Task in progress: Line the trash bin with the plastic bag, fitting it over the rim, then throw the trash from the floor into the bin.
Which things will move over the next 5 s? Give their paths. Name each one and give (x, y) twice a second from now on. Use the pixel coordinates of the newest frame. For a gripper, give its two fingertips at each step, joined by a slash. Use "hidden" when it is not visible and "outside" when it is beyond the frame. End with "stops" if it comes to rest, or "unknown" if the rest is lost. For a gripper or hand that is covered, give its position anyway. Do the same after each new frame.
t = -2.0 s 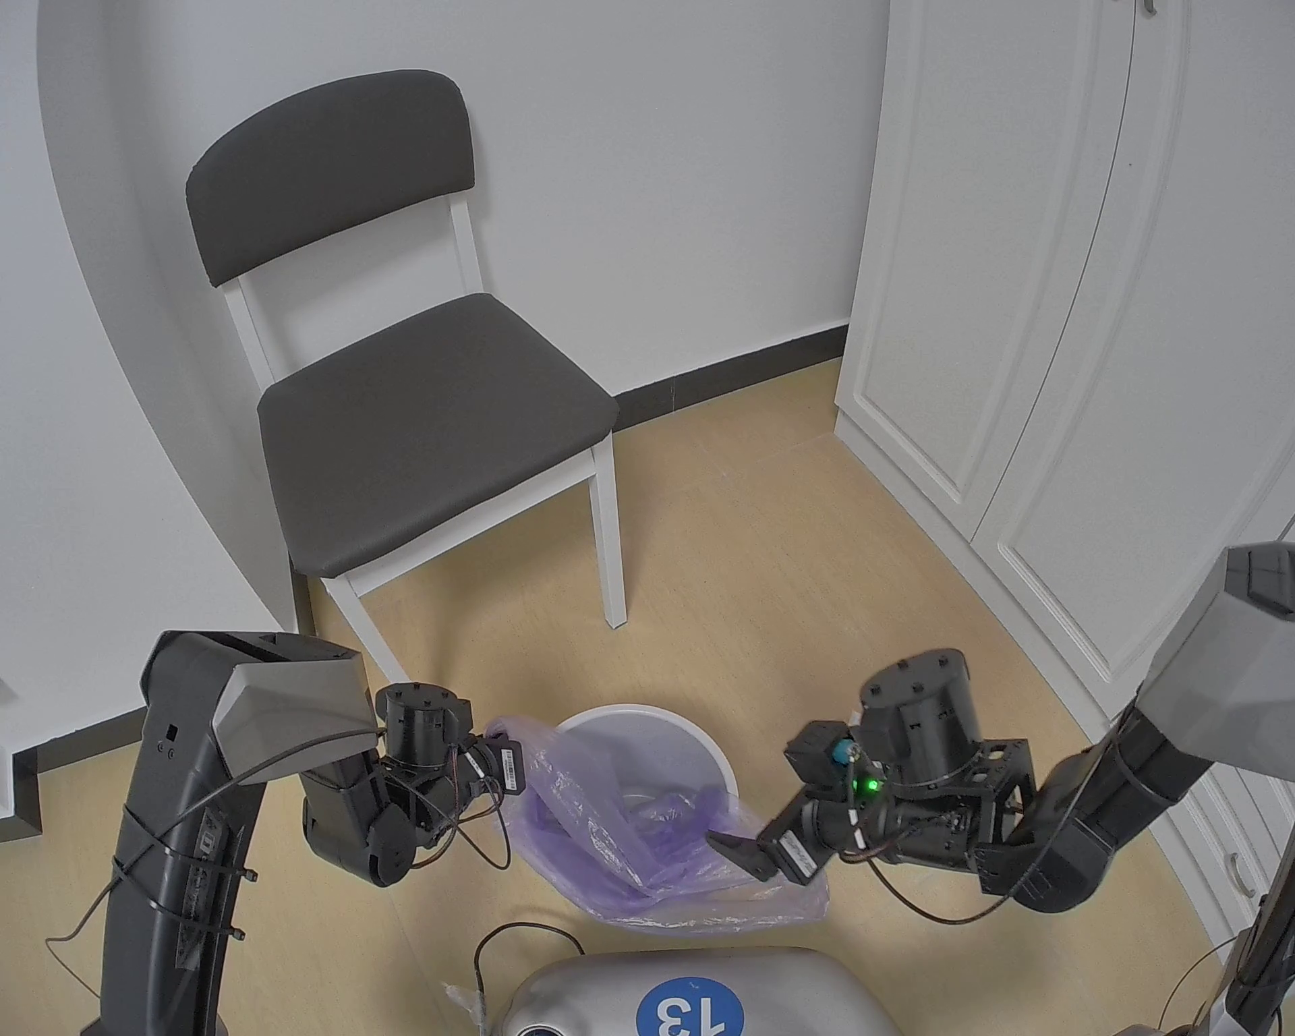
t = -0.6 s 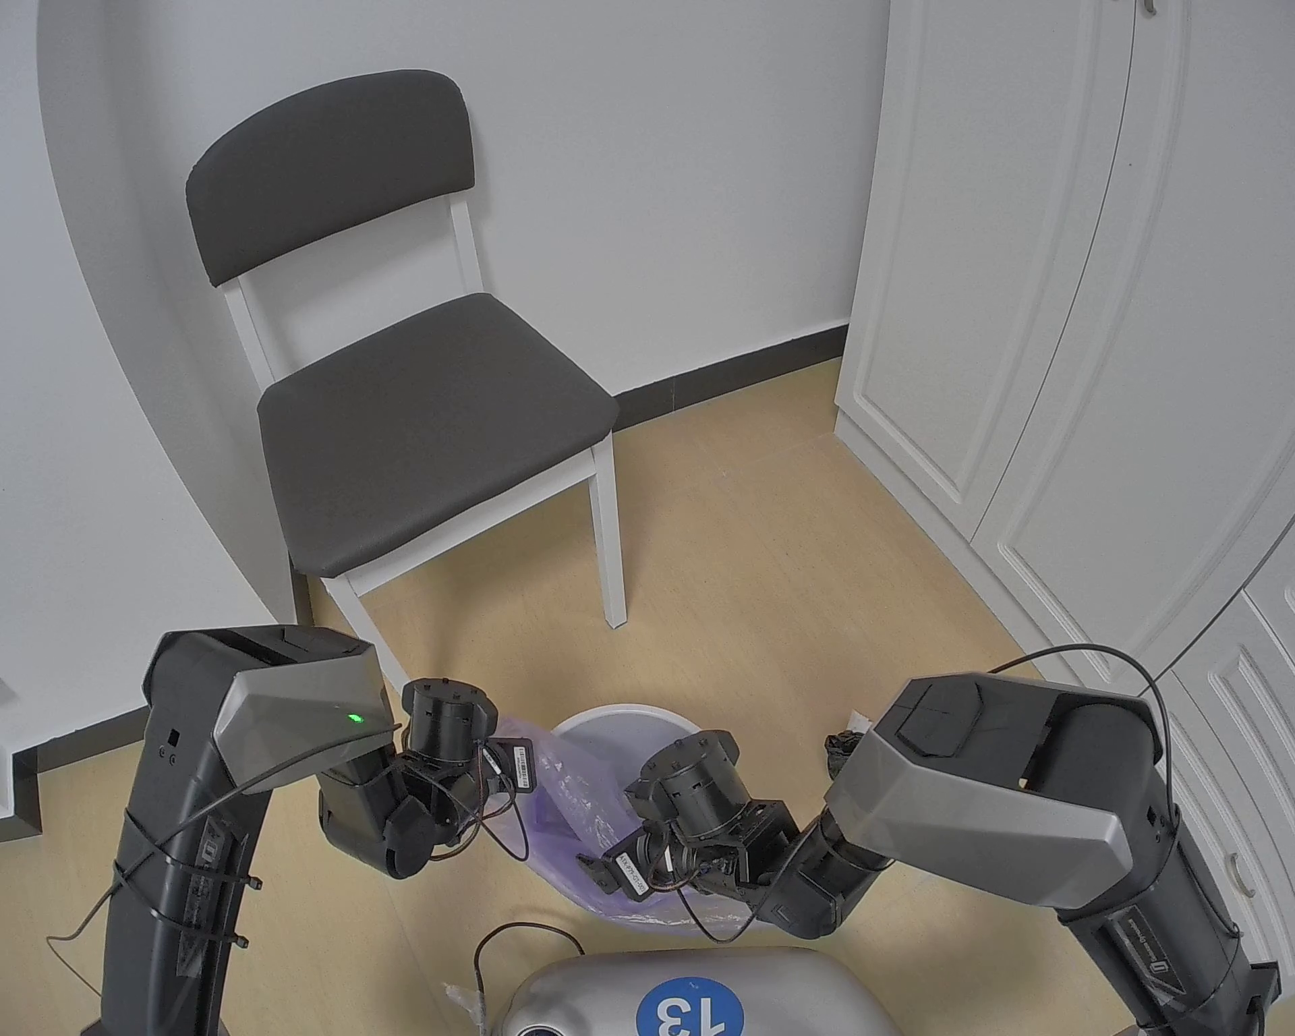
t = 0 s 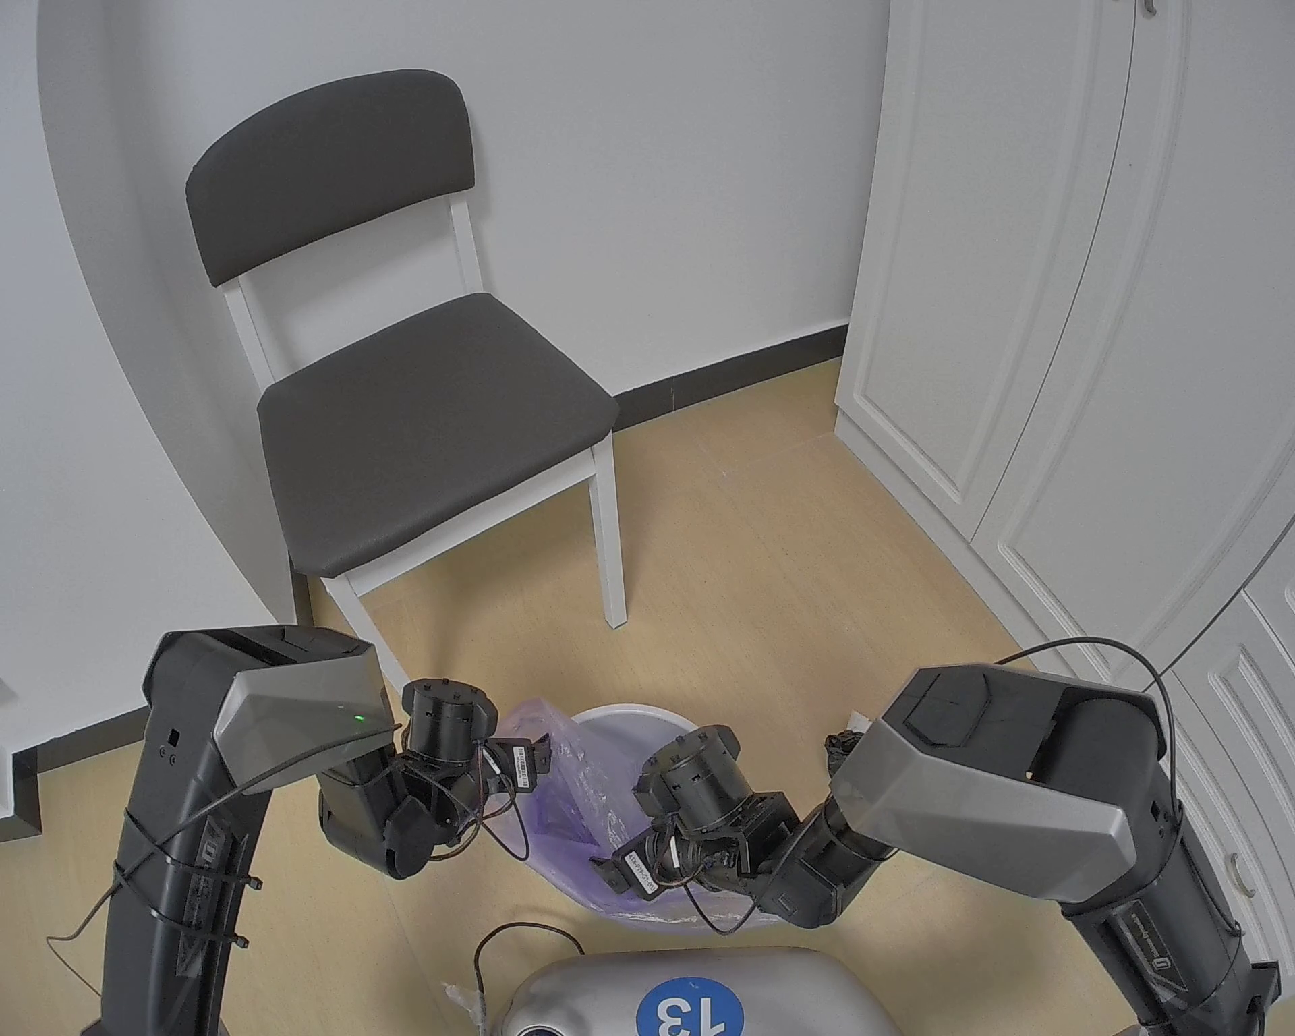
purple plastic bag: (647, 832) (645, 830) (645, 826) (652, 808) (658, 791) (656, 779) (652, 775) stops
robot's right gripper: (596, 856)/(674, 804) (632, 832)/(656, 816) (654, 817)/(658, 814) (707, 713)/(711, 711) (725, 674)/(729, 673) (710, 645)/(714, 645) (700, 643)/(704, 643) (688, 640)/(692, 640) (684, 654)/(688, 654) (678, 650)/(682, 650) (670, 651)/(690, 652)

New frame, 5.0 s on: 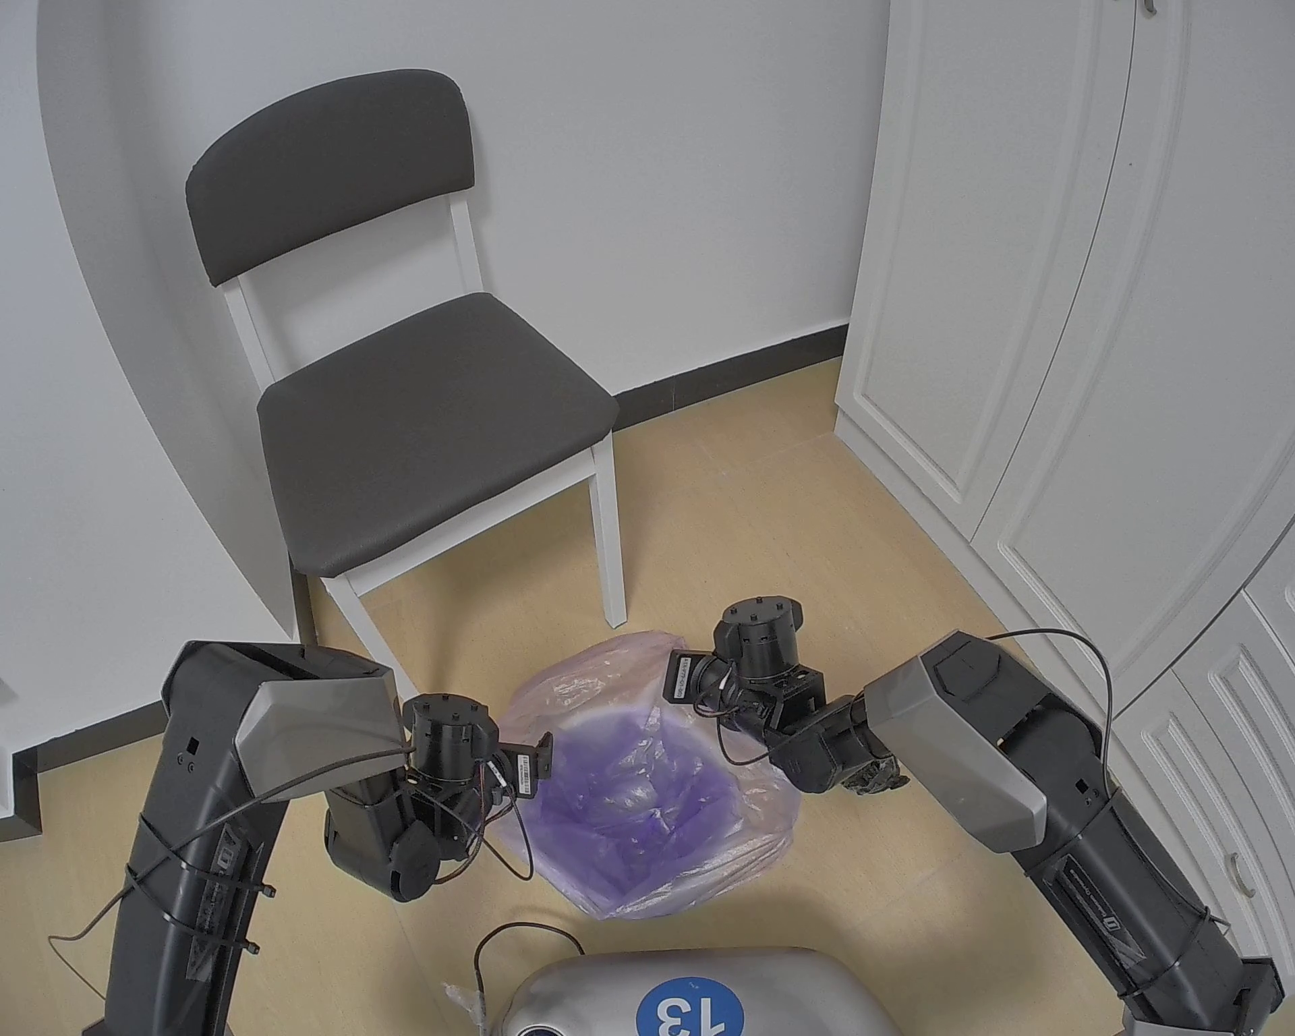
robot's left gripper: (464, 730)/(549, 741) (464, 729)/(549, 740) (463, 729)/(548, 739) (478, 696)/(563, 708) (489, 702)/(576, 731) (472, 677)/(556, 704) (466, 681)/(549, 711) (460, 700)/(539, 735) (448, 693)/(525, 724) (435, 702)/(509, 732) (439, 705)/(516, 729)
robot's right gripper: (670, 651)/(690, 652) (640, 642)/(715, 650) (642, 637)/(718, 651) (724, 742)/(803, 712) (734, 752)/(813, 718) (742, 751)/(820, 721) (741, 726)/(818, 694) (732, 711)/(806, 675) (729, 716)/(799, 677) (742, 732)/(808, 689) (727, 693)/(802, 661)

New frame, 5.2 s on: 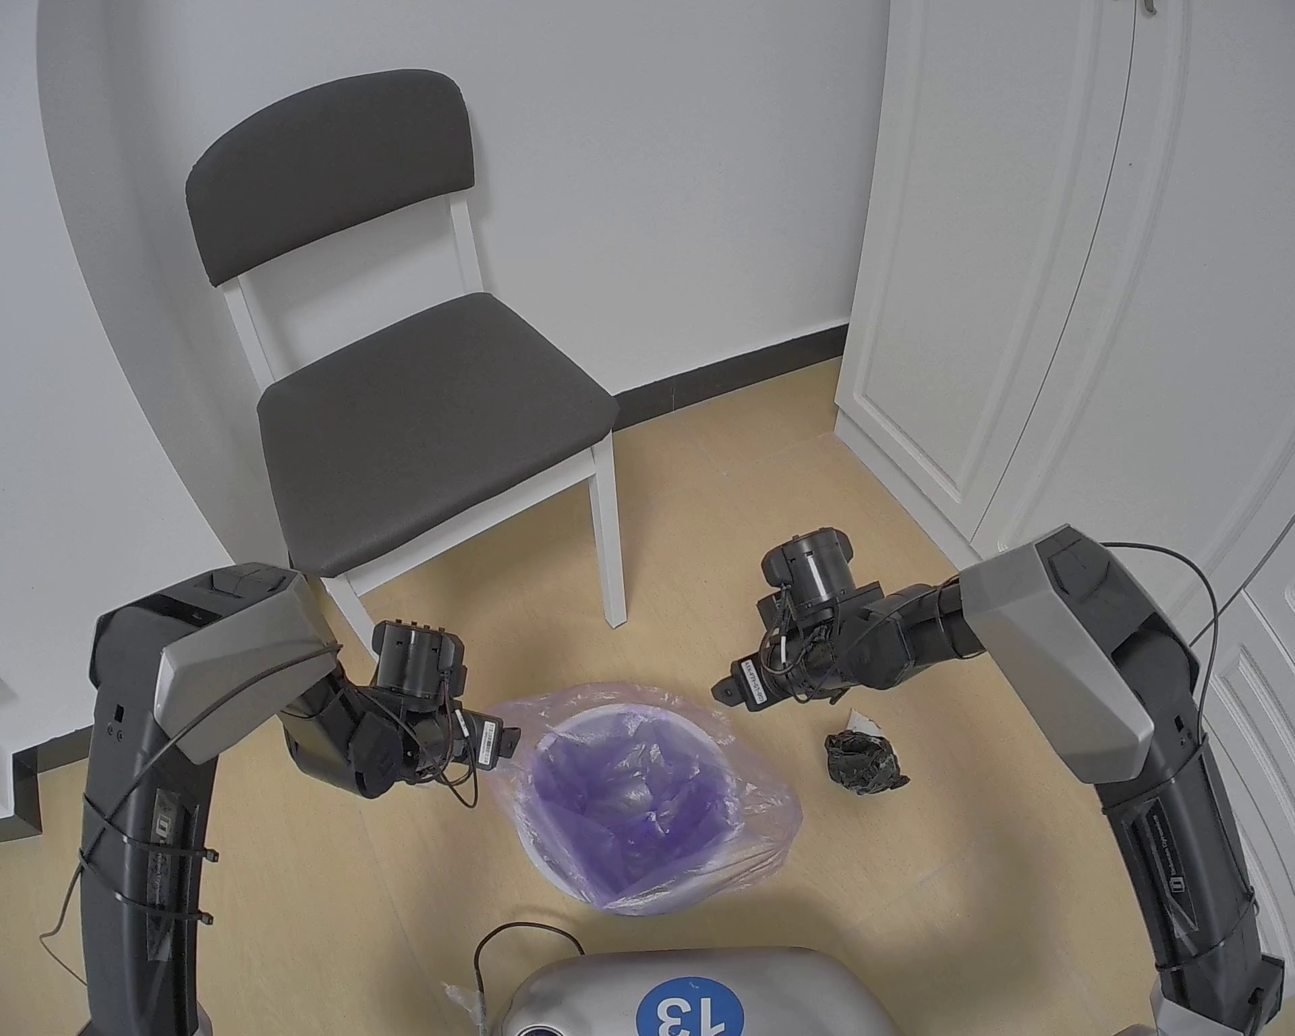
robot's left gripper: (436, 716)/(515, 739) (417, 710)/(495, 737) (441, 667)/(513, 696) (426, 670)/(500, 693) (397, 659)/(482, 671) (307, 659)/(392, 665) (308, 669)/(392, 674) (318, 684)/(402, 690) (345, 687)/(429, 696) (351, 690)/(437, 700) (285, 689)/(374, 692)
robot's right gripper: (711, 692)/(788, 659) (618, 764)/(700, 711) (599, 771)/(679, 716) (595, 800)/(673, 742) (607, 864)/(672, 793) (703, 891)/(741, 811) (763, 811)/(764, 808) (798, 720)/(800, 716) (773, 765)/(775, 762) (747, 820)/(764, 751) (655, 840)/(692, 747)

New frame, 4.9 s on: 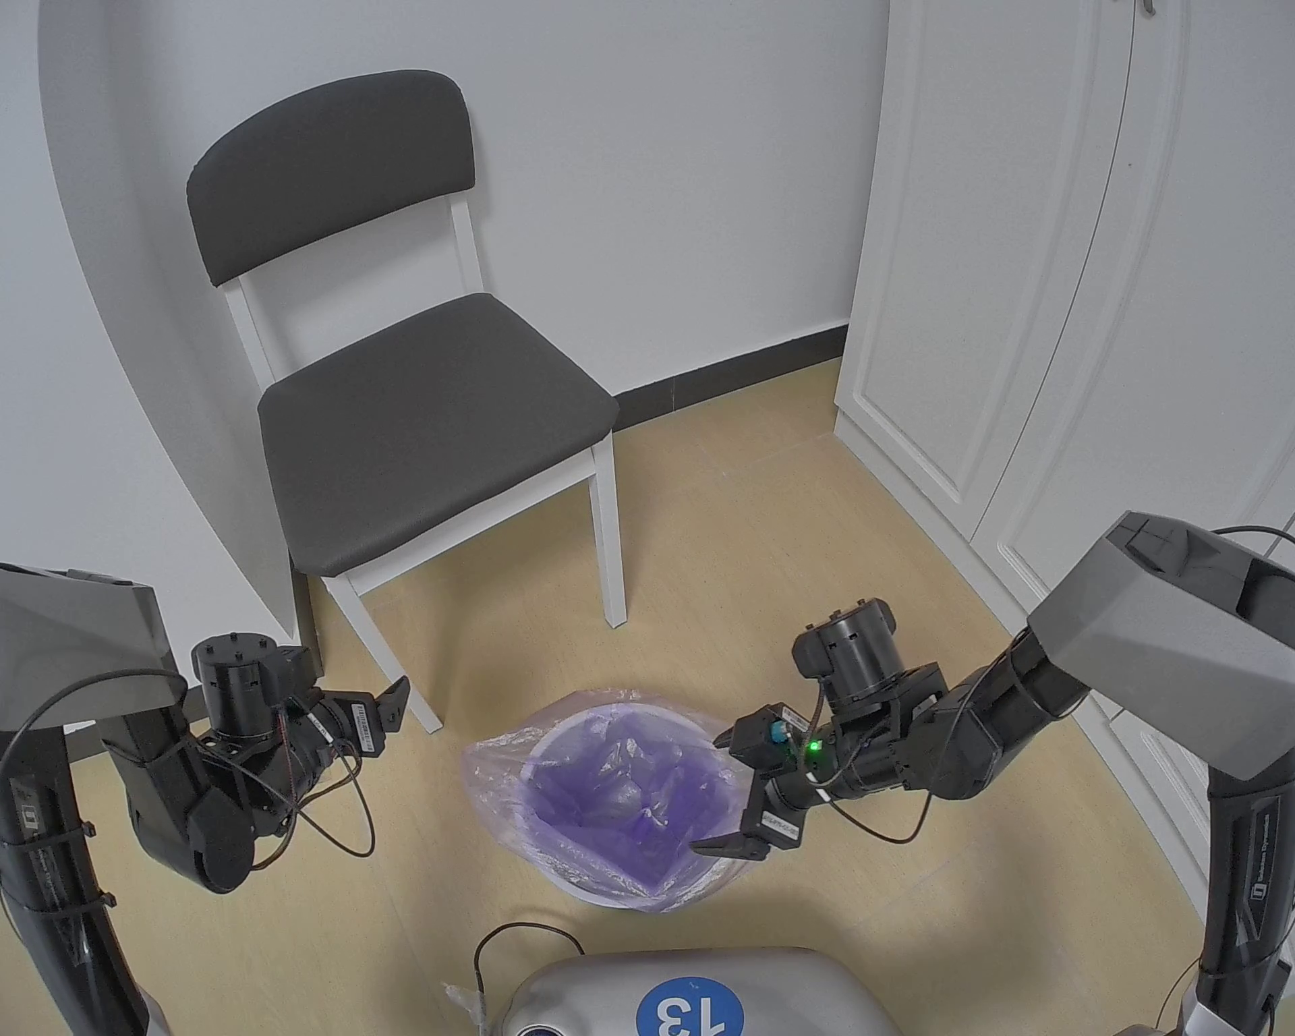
robot's left gripper: (309, 683)/(398, 687) (193, 682)/(280, 680) (188, 677)/(275, 674) (189, 662)/(276, 658) (189, 659)/(277, 658) (229, 662)/(321, 678) (337, 683)/(427, 732) (530, 743)/(581, 829) (631, 793)/(660, 885) (640, 828)/(665, 918) (665, 844)/(689, 930)
robot's right gripper: (682, 843)/(711, 748) (610, 865)/(650, 781) (585, 897)/(629, 818) (612, 858)/(615, 852) (618, 860)/(620, 857) (629, 904)/(677, 818) (792, 831)/(865, 764) (973, 686)/(1040, 661) (1020, 634)/(1081, 620) stops

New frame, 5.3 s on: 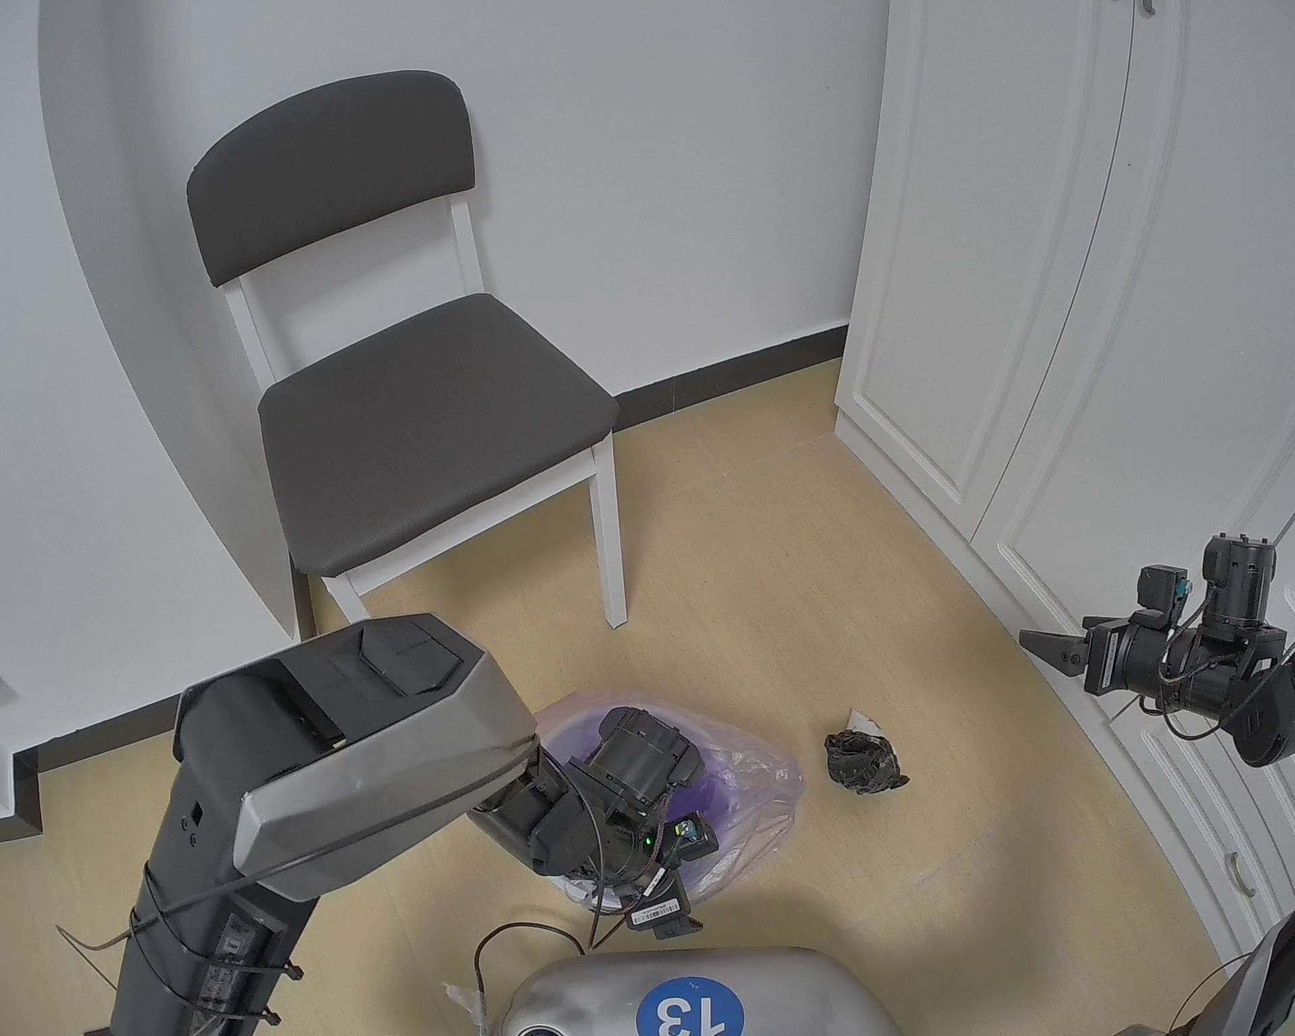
purple plastic bag: (631, 799) (630, 810) (629, 822) (619, 842) (623, 838) (625, 826) (625, 819) stops
robot's left gripper: (669, 843)/(694, 927) (676, 885)/(678, 894) (664, 944)/(666, 948) (669, 968)/(671, 972) (657, 946)/(682, 999) (570, 892)/(629, 974) (531, 790)/(605, 865) (477, 779)/(541, 848) (439, 772)/(505, 830) (448, 751)/(524, 801) (426, 729)/(509, 775)
robot's right gripper: (1026, 634)/(1087, 624) (1027, 633)/(1087, 623) (1030, 632)/(1090, 621) (1030, 632)/(1091, 622) (1032, 632)/(1092, 621) (1034, 630)/(1093, 620) (1027, 658)/(1088, 639) (1012, 752)/(1084, 722) (968, 768)/(1044, 727) (948, 785)/(1025, 737) (933, 763)/(1012, 711)

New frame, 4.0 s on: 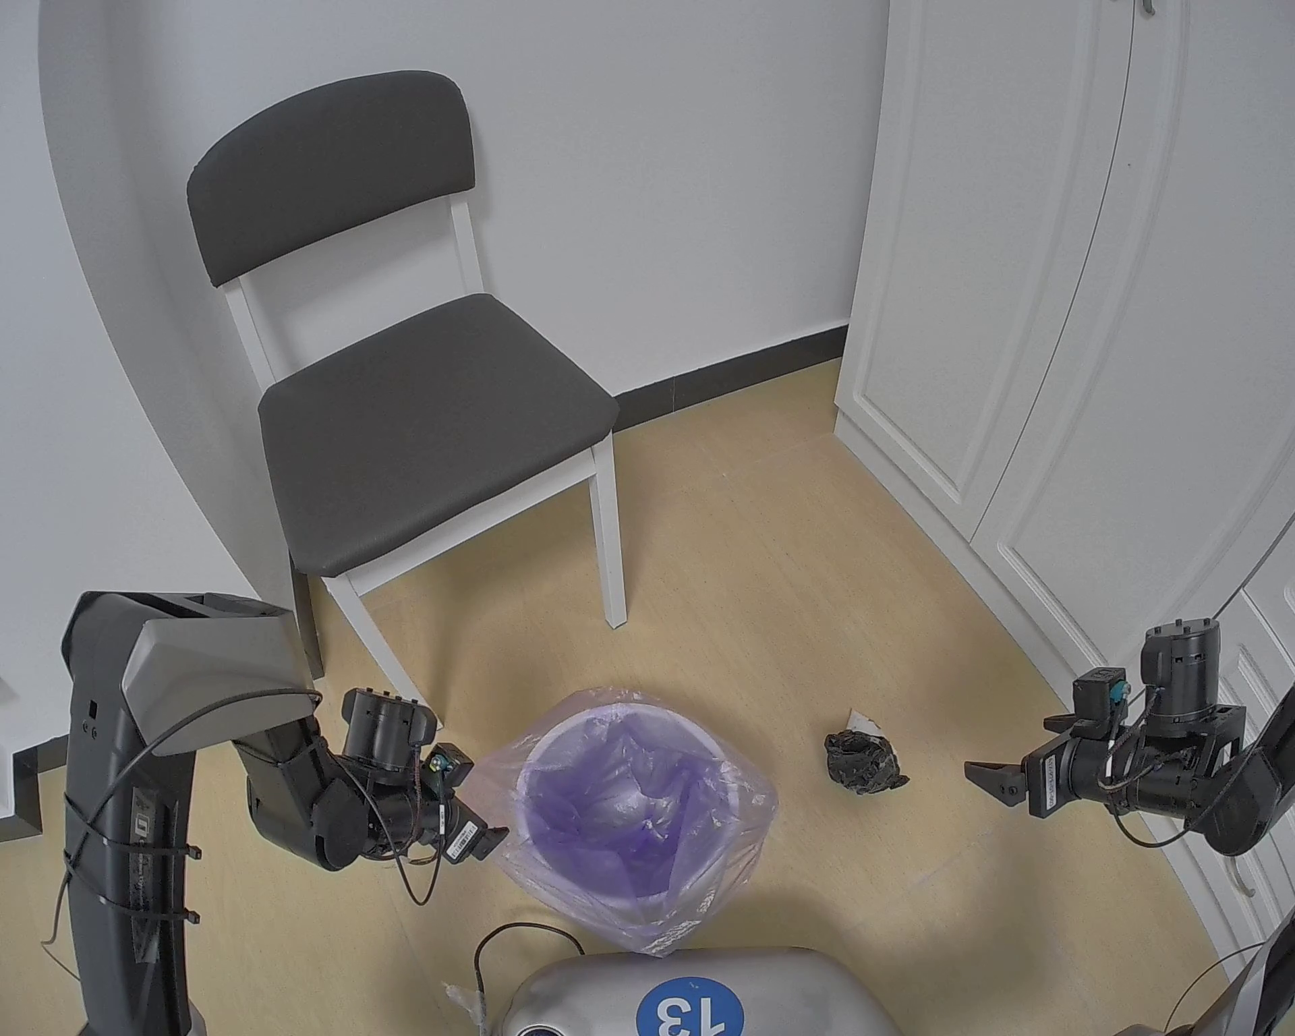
robot's left gripper: (439, 772)/(505, 830) (448, 751)/(524, 801) (426, 729)/(509, 775) (411, 719)/(497, 765) (386, 731)/(475, 767) (330, 724)/(423, 746) (307, 757)/(399, 773) (311, 767)/(400, 783) (312, 766)/(400, 780) (305, 769)/(392, 782) (299, 768)/(387, 781)
robot's right gripper: (968, 768)/(1044, 727) (948, 785)/(1025, 737) (933, 763)/(1012, 711) (913, 750)/(991, 700) (801, 797)/(874, 722) (705, 763)/(794, 721) (599, 777)/(707, 780) (641, 844)/(747, 831) (666, 846)/(770, 832) (713, 850)/(740, 846) (774, 864)/(778, 863)

